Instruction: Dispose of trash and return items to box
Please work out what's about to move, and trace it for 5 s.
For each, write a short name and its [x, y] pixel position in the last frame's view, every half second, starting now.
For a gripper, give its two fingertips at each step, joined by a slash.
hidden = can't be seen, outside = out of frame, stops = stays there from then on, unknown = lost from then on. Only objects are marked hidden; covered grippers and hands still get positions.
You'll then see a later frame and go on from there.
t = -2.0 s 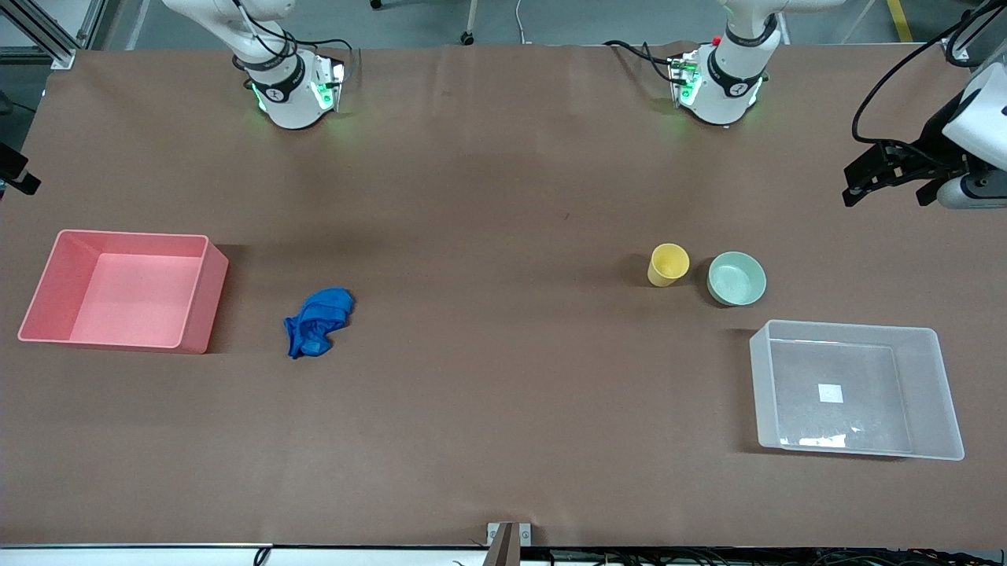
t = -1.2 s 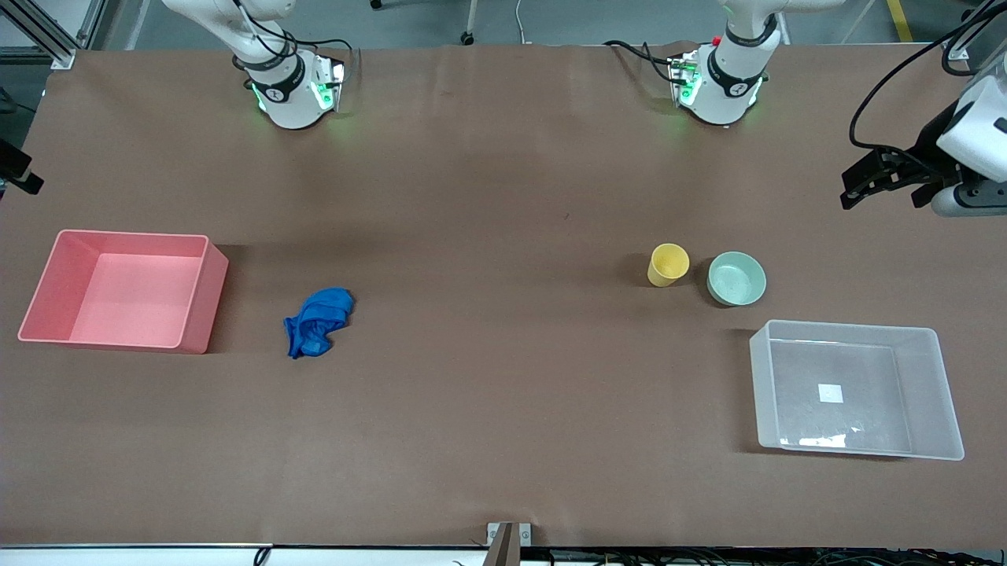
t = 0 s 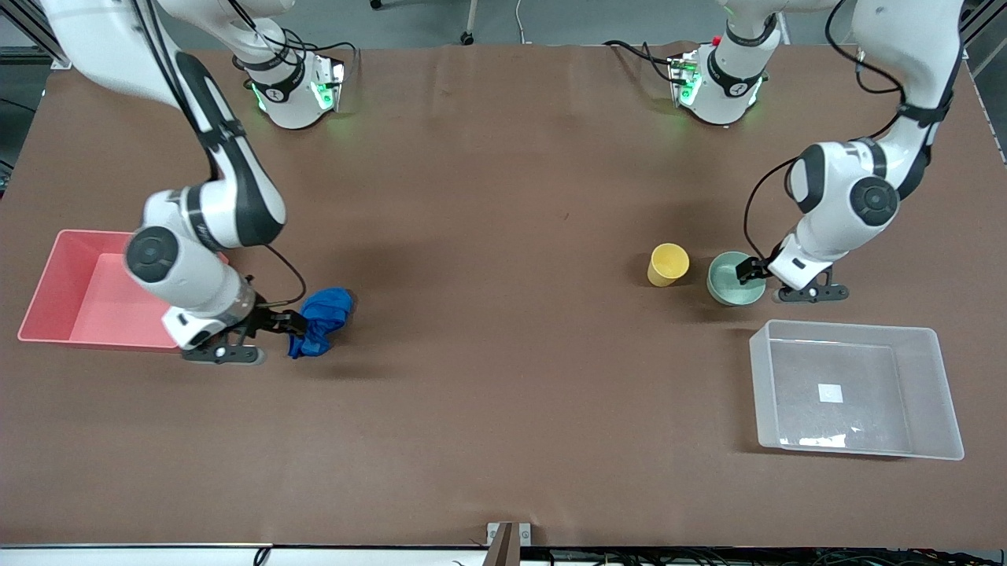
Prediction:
blue cloth: [319, 321] [319, 321] [319, 321] [234, 297] [145, 273] [100, 260] [143, 272] [162, 281] stops
mint green bowl: [736, 278] [738, 278] [733, 278] [773, 315] [814, 353] [836, 380] [820, 383] [811, 384] stops
robot's left gripper: [743, 282]/[783, 280] [740, 287]/[758, 287] [753, 284]/[756, 284] [785, 277]/[787, 277] [858, 343]/[860, 342] [853, 386]/[855, 386] [839, 389]/[841, 389] [831, 389]/[844, 389] [870, 367]/[918, 371] [813, 282]/[866, 288] [714, 263]/[759, 272]
robot's right gripper: [255, 333]/[299, 334] [281, 328]/[322, 329] [295, 326]/[326, 326] [301, 328]/[309, 328] [172, 292]/[182, 292] [79, 266]/[87, 265] [131, 282]/[138, 281] [137, 284]/[165, 283] [70, 272]/[117, 274] [72, 240]/[124, 252] outside/[41, 193]

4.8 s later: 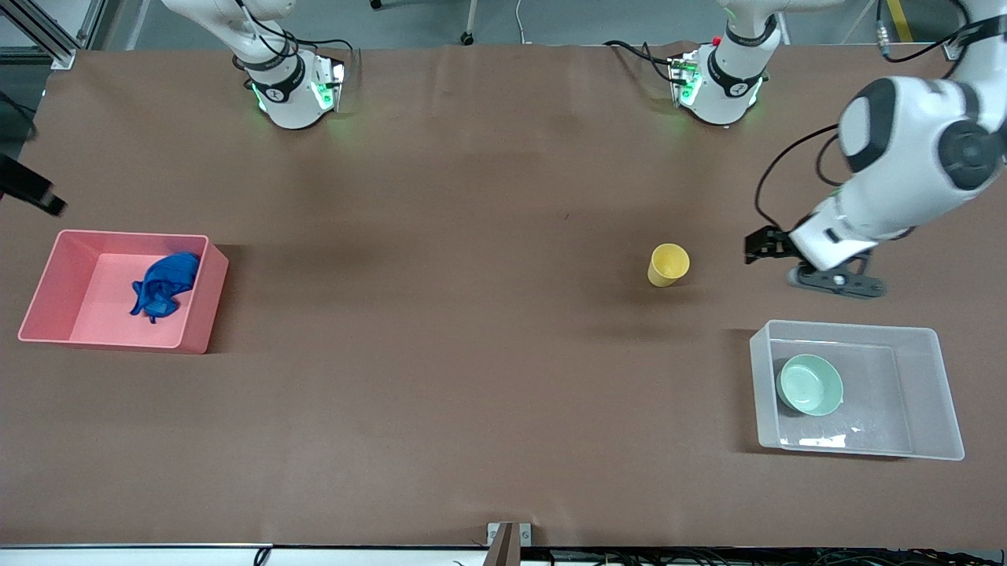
yellow cup: [669, 264] [669, 264] [699, 282] [730, 300] [761, 318] [817, 367] [821, 377] stops
robot's left gripper: [747, 260]/[796, 270] [683, 265]/[723, 275] [666, 270]/[691, 276] [682, 271]/[683, 271] [771, 322]/[773, 322] [846, 374]/[847, 374] [837, 381]/[839, 381] [822, 383]/[842, 384] [877, 370]/[932, 372] [875, 265]/[938, 264] [873, 206]/[938, 205]

